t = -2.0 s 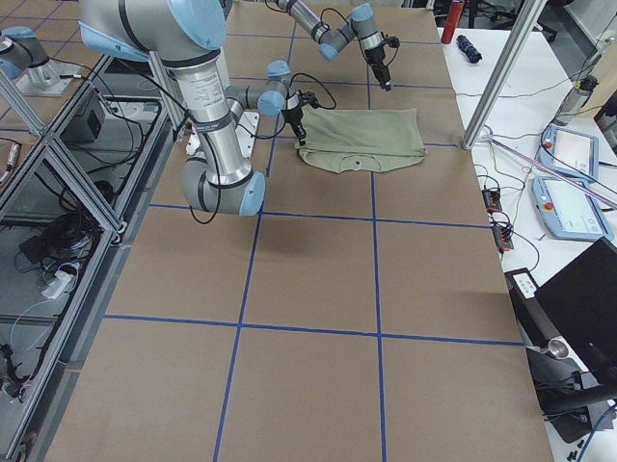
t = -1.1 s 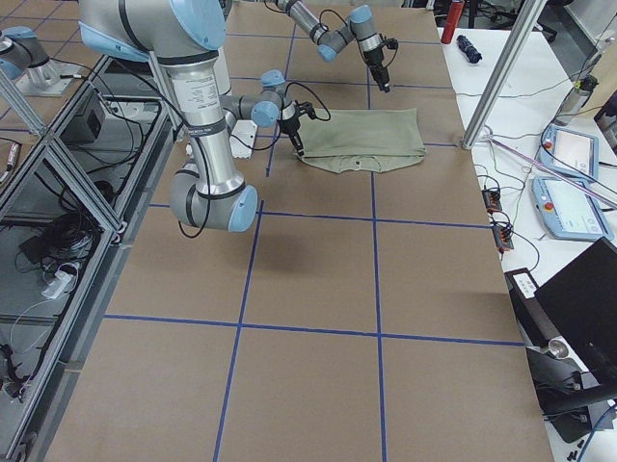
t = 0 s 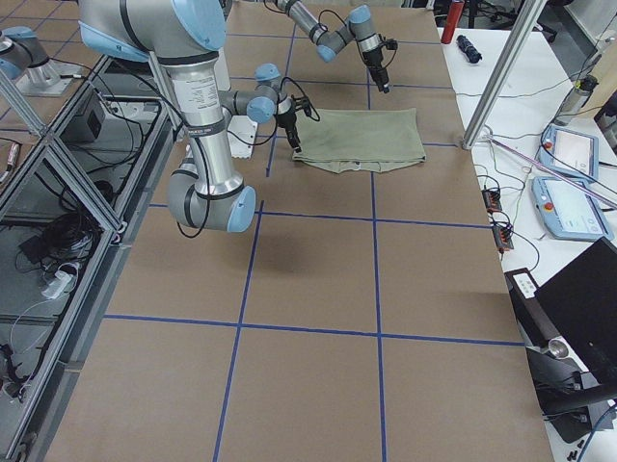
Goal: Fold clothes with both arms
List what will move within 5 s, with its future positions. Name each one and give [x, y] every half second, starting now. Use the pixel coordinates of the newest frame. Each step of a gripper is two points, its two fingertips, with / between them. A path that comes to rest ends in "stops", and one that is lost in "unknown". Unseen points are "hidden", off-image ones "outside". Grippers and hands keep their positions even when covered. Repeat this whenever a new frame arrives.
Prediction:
robot's left gripper: [382, 93]/[386, 94] [381, 93]/[386, 94] [381, 93]/[386, 94] [381, 93]/[386, 94] [381, 93]/[386, 94] [381, 92]/[386, 94] [357, 91]/[362, 91] [314, 94]/[319, 95] [294, 104]/[300, 106] [294, 108]/[298, 111] [295, 110]/[298, 112]
robot's right gripper: [298, 145]/[300, 152] [304, 142]/[299, 152] [310, 149]/[299, 159] [310, 150]/[297, 161] [306, 155]/[300, 160] [305, 155]/[304, 156] [300, 149]/[300, 150] stops

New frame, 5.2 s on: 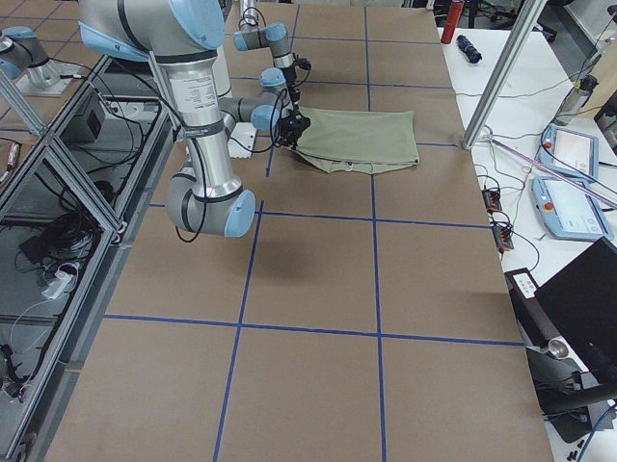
robot's left gripper: [296, 111]/[297, 111] [292, 100]/[292, 100] [278, 84]/[278, 84] [312, 80]/[312, 80] [336, 91]/[336, 91] [361, 99]/[361, 99] [387, 104]/[391, 107] [389, 92]/[394, 96] [379, 74]/[381, 77] [372, 59]/[372, 63] [371, 56]/[371, 60]
robot's right gripper: [296, 149]/[295, 150] [289, 142]/[288, 143] [283, 126]/[282, 127] [319, 128]/[318, 129] [344, 141]/[343, 142] [362, 149]/[361, 150] [387, 158]/[381, 167] [396, 158]/[388, 177] [382, 155]/[374, 171] [357, 149]/[356, 152] [356, 147]/[356, 147]

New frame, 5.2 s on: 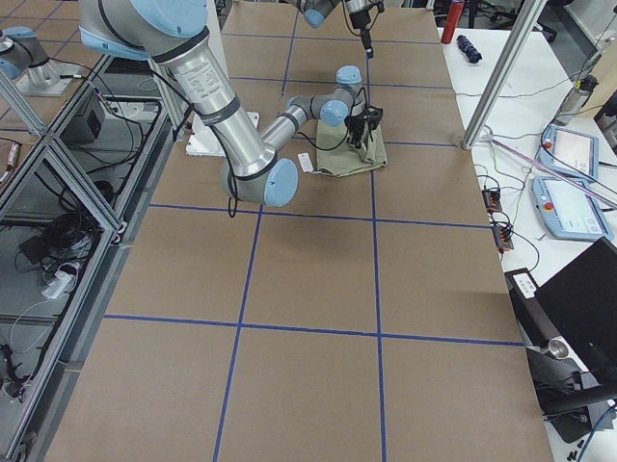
robot's left gripper: [371, 56]/[371, 60] [371, 54]/[371, 57] [369, 53]/[369, 57] [372, 43]/[369, 49] [376, 15]/[371, 24] outside outside outside outside stops
robot's right gripper: [359, 148]/[359, 148] [376, 155]/[376, 155] [402, 158]/[402, 158] [404, 176]/[404, 176] [397, 219]/[397, 219] [385, 274]/[385, 275] [361, 278]/[365, 298] [351, 270]/[354, 304] stops

